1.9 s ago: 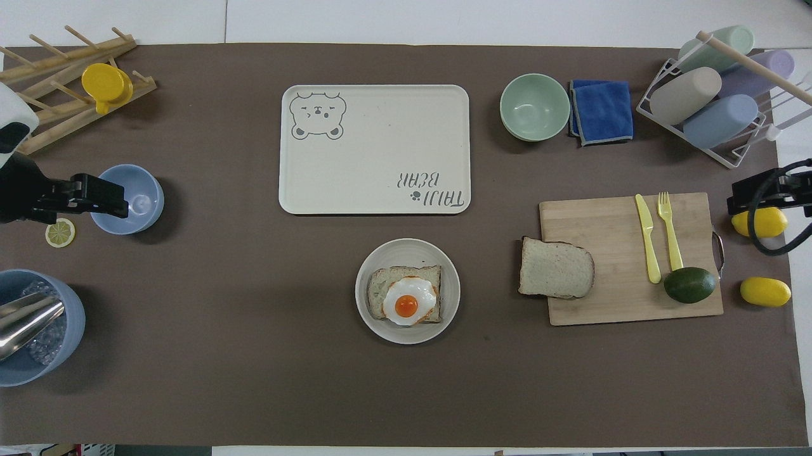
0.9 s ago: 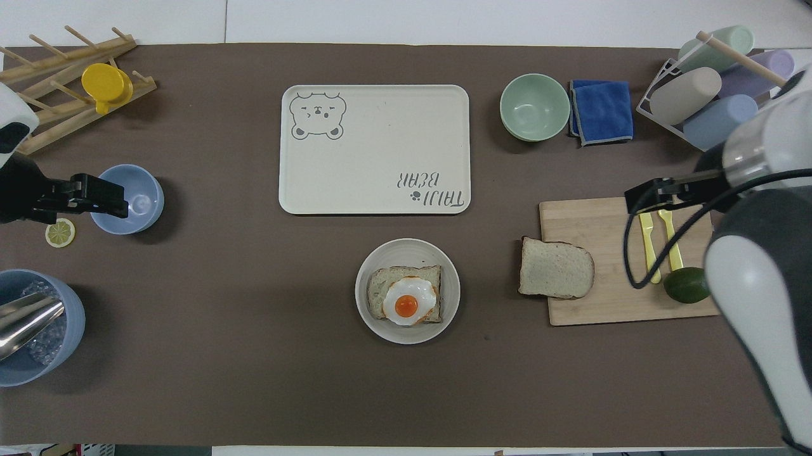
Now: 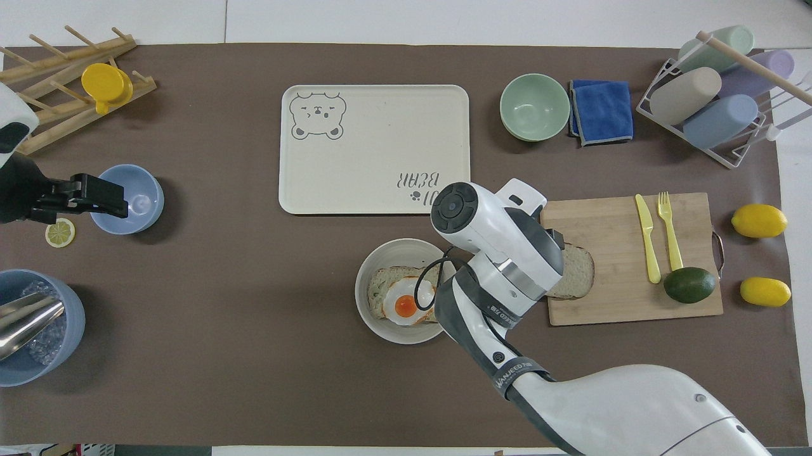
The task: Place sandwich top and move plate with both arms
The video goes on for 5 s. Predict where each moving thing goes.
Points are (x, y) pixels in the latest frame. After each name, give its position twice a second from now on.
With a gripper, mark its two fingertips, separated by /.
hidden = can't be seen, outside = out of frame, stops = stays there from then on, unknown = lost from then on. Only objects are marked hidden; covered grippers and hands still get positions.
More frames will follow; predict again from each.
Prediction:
plain bread slice: (556, 269) (556, 269) (559, 268) (502, 273) (444, 280) (423, 285) (417, 288) (414, 280) stops
robot's left gripper: (119, 208)/(51, 215) (119, 208)/(51, 215) (119, 208)/(51, 215) (119, 208)/(51, 215) (119, 208)/(50, 215) (119, 208)/(51, 215) (122, 208)/(53, 215) (131, 210)/(63, 215) (203, 218)/(140, 221) (327, 268)/(277, 270) (363, 291)/(325, 295)
robot's right gripper: (549, 248)/(504, 254) (556, 259)/(513, 265) (546, 265)/(531, 267) (479, 262)/(475, 263) (423, 282)/(419, 284) (400, 290)/(397, 291) (396, 291)/(386, 296) (417, 266)/(370, 279) (587, 218)/(522, 215) (761, 225)/(684, 223) (789, 221)/(713, 217)

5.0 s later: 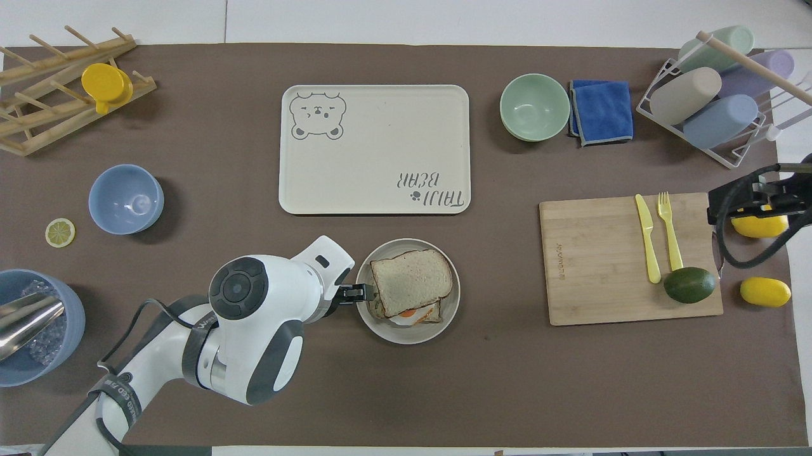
plain bread slice: (411, 281) (411, 281) (411, 281) (410, 283) (411, 283) (403, 237) (382, 175) (371, 139) stops
round white plate: (407, 291) (407, 291) (407, 291) (405, 293) (406, 293) (398, 250) (380, 189) (368, 154) stops
bread slice with fried egg: (405, 295) (405, 295) (405, 295) (403, 298) (403, 298) (395, 255) (378, 194) (367, 158) stops
robot's left gripper: (363, 291)/(325, 295) (364, 292)/(337, 295) (363, 295)/(345, 297) (361, 296)/(350, 297) (357, 296)/(355, 296) (348, 265)/(346, 266) (322, 192)/(321, 193) (315, 152)/(314, 153) (318, 154)/(316, 154) (325, 147)/(300, 153) (239, 127)/(192, 139)
robot's right gripper: (789, 221)/(713, 217) outside/(745, 210) stops

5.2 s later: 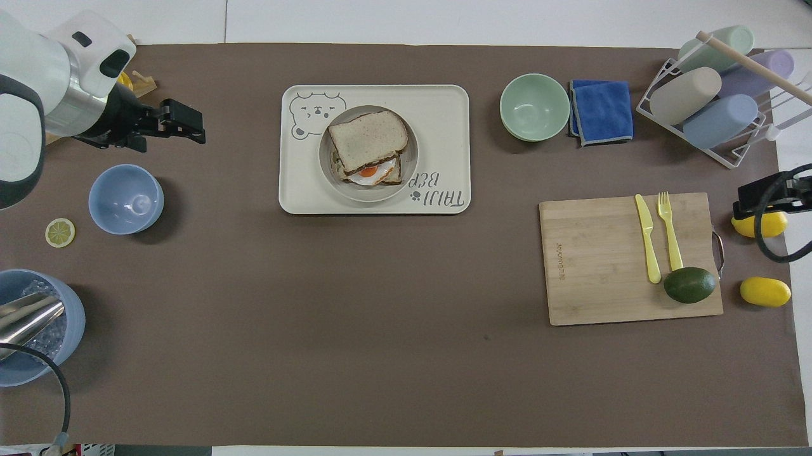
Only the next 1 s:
robot's left gripper: (198, 134)/(143, 143) (141, 180)/(74, 186) (144, 203)/(77, 209)

